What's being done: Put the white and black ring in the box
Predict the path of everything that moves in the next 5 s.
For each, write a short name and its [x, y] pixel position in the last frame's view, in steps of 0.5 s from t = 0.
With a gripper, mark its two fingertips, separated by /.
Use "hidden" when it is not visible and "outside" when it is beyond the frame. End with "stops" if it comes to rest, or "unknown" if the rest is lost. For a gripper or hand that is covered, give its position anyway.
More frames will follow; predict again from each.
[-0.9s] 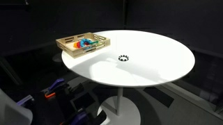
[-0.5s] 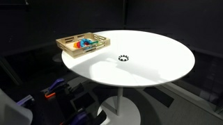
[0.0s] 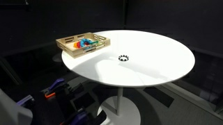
white and black ring: [123, 58] [123, 58] [123, 58] [123, 58] [123, 58] [123, 58] [123, 58] [123, 58] [123, 58] [123, 56] [120, 50]
gripper: outside outside [134, 9]/[117, 10] [134, 24]/[120, 22] [134, 24]/[120, 22] [134, 37]/[122, 33] [133, 50]/[122, 45] [130, 56]/[120, 51] [130, 59]/[119, 55] [130, 61]/[119, 57] [128, 61]/[121, 58]

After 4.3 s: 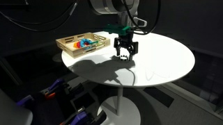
white and black ring: [123, 58] [121, 52] [119, 46] [116, 41] [107, 35] [99, 33] [96, 41] [97, 44] stops
gripper: [130, 61]/[119, 56] [128, 61]/[120, 58] [126, 57]/[119, 54] [119, 43]/[112, 40] [110, 35]/[103, 33] [101, 34]/[94, 31] [99, 34]/[88, 31] [99, 35]/[88, 32] [99, 34]/[88, 30] [105, 24]/[92, 22] [107, 16]/[94, 15]

